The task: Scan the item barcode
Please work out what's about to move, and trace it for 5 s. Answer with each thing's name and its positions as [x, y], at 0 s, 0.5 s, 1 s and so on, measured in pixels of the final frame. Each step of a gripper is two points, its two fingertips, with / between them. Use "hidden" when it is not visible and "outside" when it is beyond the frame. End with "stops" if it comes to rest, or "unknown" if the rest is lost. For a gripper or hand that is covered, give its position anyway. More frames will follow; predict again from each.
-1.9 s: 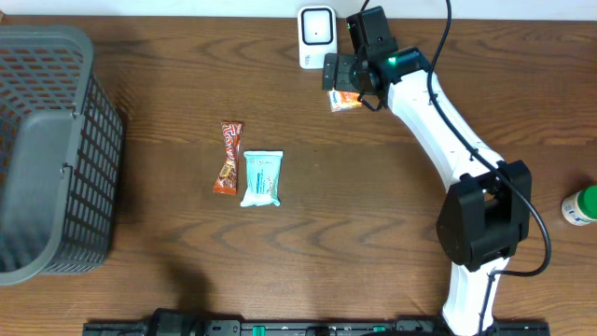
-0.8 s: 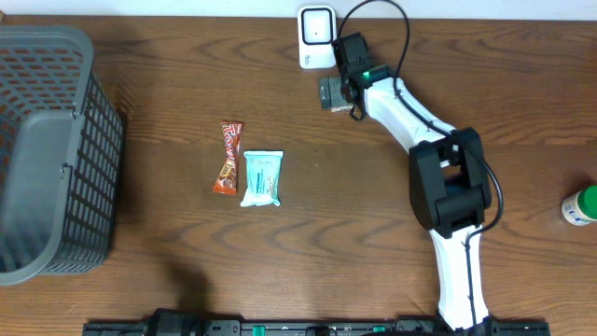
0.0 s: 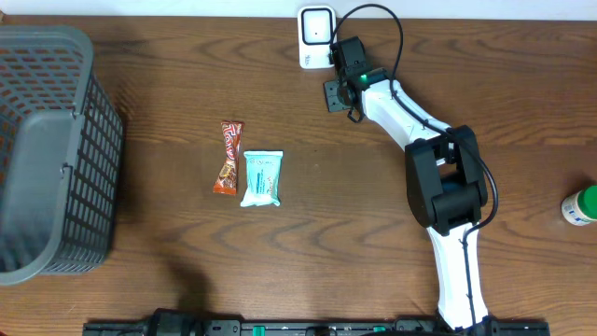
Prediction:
small orange packet: hidden hidden hidden hidden [319, 17] [322, 21] [370, 21] [499, 98] [558, 165] [561, 175] [561, 175]
robot's right gripper: [332, 95]/[352, 91] [331, 71]/[352, 67] [323, 11]/[346, 8] [313, 1]/outside [310, 17]/[328, 14] [306, 28]/[324, 23] [371, 33]/[390, 27] [509, 110]/[526, 107] [555, 161]/outside [488, 89]/[534, 100] [314, 141]/[352, 118]

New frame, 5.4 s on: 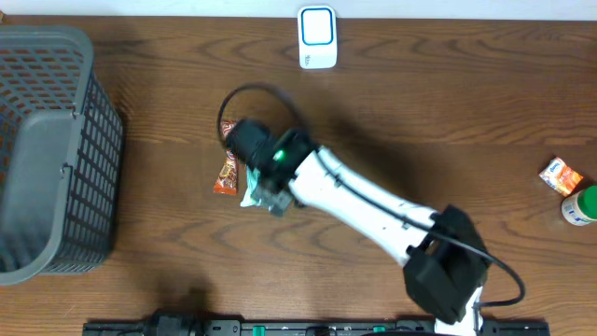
light teal wipes pack: [262, 177] [262, 177] [262, 177] hidden [263, 188] [261, 187] [271, 178] [294, 167] [312, 170] [334, 170] [345, 147]
robot's right gripper: [275, 198]/[302, 161] [249, 231]/[267, 191] [257, 210]/[263, 193] [285, 193]/[285, 193] [258, 198]/[258, 198] [264, 189]/[264, 189] [269, 183]/[269, 183] [303, 166]/[303, 166] [323, 169]/[323, 169] [350, 172]/[350, 172] [352, 158]/[352, 158]

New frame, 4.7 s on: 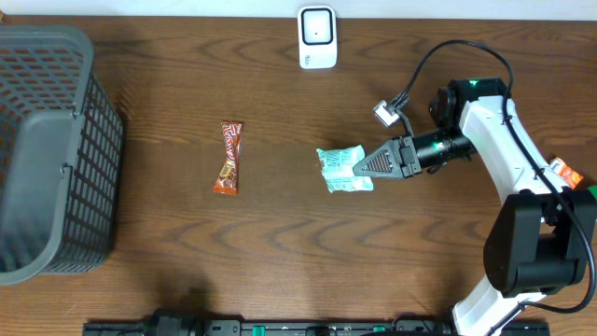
light teal wipes pack: [344, 169] [346, 132] [352, 75] [338, 52] [340, 30] [319, 41] [345, 52] [397, 88] [520, 106] [546, 143] [550, 144]
robot's right gripper: [355, 171]/[355, 171] [348, 133]/[348, 133] [349, 82]/[349, 82] [338, 57]/[338, 57] [329, 42]/[329, 42] [311, 60]/[311, 60] [332, 66]/[332, 66] [387, 97]/[387, 97] [508, 108]/[508, 108] [533, 130]/[571, 134] [418, 102]/[465, 99]

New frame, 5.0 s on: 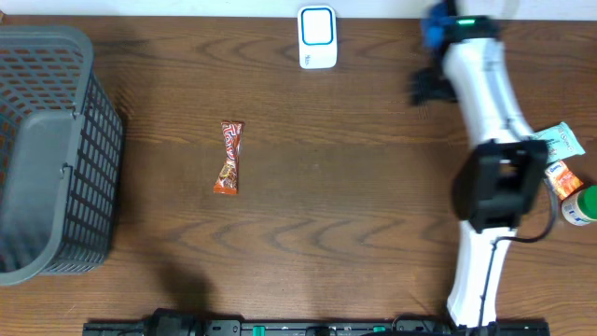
red candy bar: [229, 158] [229, 158] [229, 158] [229, 158] [236, 142] [243, 127] [244, 125] [244, 125] [244, 125] [245, 129] [304, 154]
robot's right gripper: [418, 102]/[465, 99] [270, 167]/[306, 139] [233, 205]/[256, 168] [227, 212]/[244, 176] [235, 183]/[247, 155] [264, 166]/[264, 166] [239, 165]/[259, 141] [247, 131]/[277, 113] [241, 141]/[264, 130] [261, 147]/[261, 147] [314, 165]/[314, 165]

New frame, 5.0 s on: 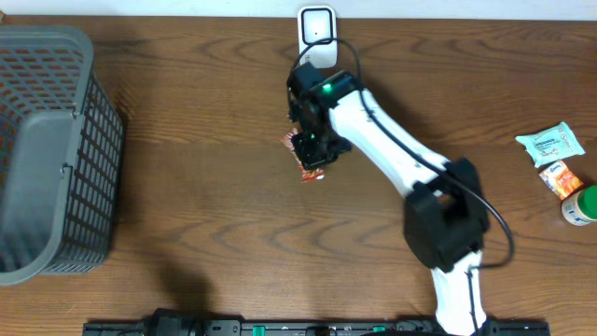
red candy bar: [304, 154] [335, 192] [341, 200] [341, 200] [336, 202] [310, 216] [299, 215] [291, 220] [281, 231] [281, 236] [280, 248]
robot's right gripper: [314, 165]/[314, 165] [335, 171]/[338, 170] [308, 168]/[332, 156] [318, 182]/[336, 169] [335, 176]/[335, 176] [289, 204]/[289, 204] [279, 195]/[279, 195] [276, 194]/[292, 195] [287, 181]/[312, 178] [285, 245]/[314, 219] [294, 228]/[297, 225]

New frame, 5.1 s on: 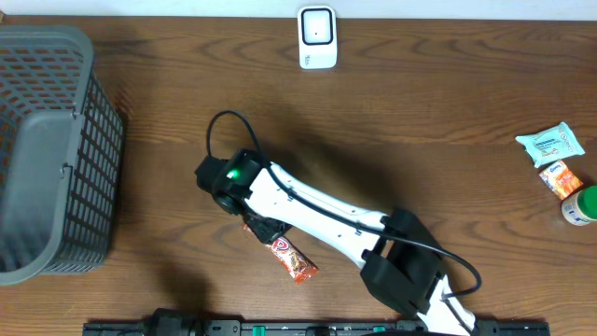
red candy bar: [280, 250] [280, 250] [279, 246] [280, 246] [281, 246] [282, 245] [281, 238] [280, 218] [279, 198] [280, 197] [283, 222]
robot's right gripper: [287, 224]/[287, 224] [265, 232]/[265, 232] [268, 232]/[268, 232] [251, 220]/[251, 220] [261, 220]/[261, 220] [253, 227]/[287, 201] [269, 256]/[296, 234] [284, 245]/[284, 245] [262, 225]/[262, 225] [274, 189]/[274, 189] [278, 225]/[278, 225]

